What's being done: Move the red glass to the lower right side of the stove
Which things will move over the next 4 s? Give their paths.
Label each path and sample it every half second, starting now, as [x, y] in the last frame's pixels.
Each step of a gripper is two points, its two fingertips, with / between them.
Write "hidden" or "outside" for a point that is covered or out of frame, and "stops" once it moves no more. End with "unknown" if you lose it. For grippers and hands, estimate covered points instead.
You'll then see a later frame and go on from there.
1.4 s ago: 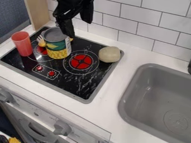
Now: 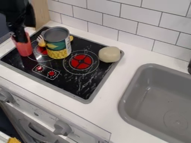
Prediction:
red plastic glass: [23, 44] [22, 42] [21, 41] [22, 39] [27, 27] [54, 25] [76, 50] [90, 73] [88, 74]
black robot gripper: [24, 42]/[32, 27] [22, 44]/[29, 30] [20, 45]/[25, 33] [20, 46]/[24, 33] [26, 35]/[29, 22] [51, 35]/[55, 19] [72, 60]/[77, 45] [84, 84]/[91, 71] [81, 85]/[89, 72]

